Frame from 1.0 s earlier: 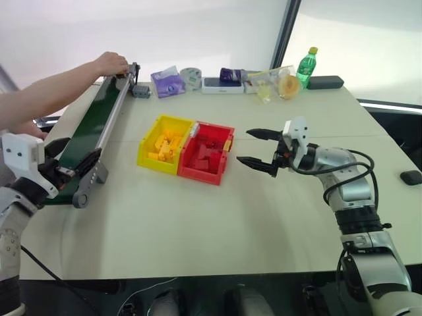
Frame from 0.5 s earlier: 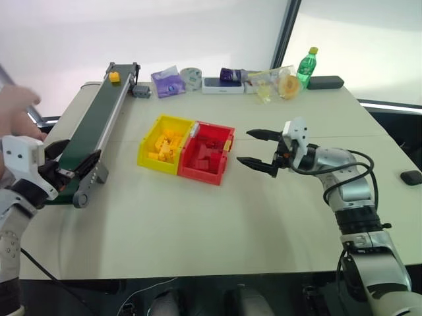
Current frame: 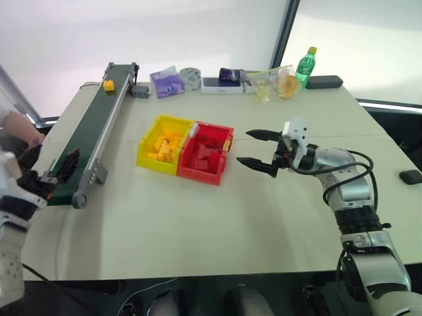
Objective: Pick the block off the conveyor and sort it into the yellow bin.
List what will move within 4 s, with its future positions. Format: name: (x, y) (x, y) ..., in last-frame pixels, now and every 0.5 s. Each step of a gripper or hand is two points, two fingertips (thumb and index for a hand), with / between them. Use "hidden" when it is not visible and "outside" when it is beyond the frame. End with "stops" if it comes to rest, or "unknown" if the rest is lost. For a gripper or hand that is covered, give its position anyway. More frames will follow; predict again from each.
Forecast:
yellow toy block: (109, 86) (106, 95) (100, 106) (93, 118) (86, 131) (79, 145) (73, 157) (129, 140) (158, 137)
left gripper: (41, 145)/(79, 149) (11, 178)/(52, 171) (19, 172)/(59, 168) (34, 166)/(70, 164) (45, 160)/(76, 158) (56, 157)/(80, 156) (63, 155)/(82, 154) (123, 137)/(137, 139) (152, 130)/(167, 130)
right gripper: (245, 132)/(236, 159) (242, 130)/(233, 156) (242, 130)/(233, 156) (238, 130)/(229, 157) (235, 131)/(227, 159) (235, 132)/(227, 159) (236, 132)/(228, 159) stops
hand on the left: (44, 137)/(38, 146) (43, 142)/(36, 149) (39, 143)/(31, 151) (39, 143)/(31, 151) (37, 144)/(29, 151) (34, 144)/(27, 151) (32, 144)/(24, 151) (36, 146)/(23, 149) (38, 144)/(26, 147)

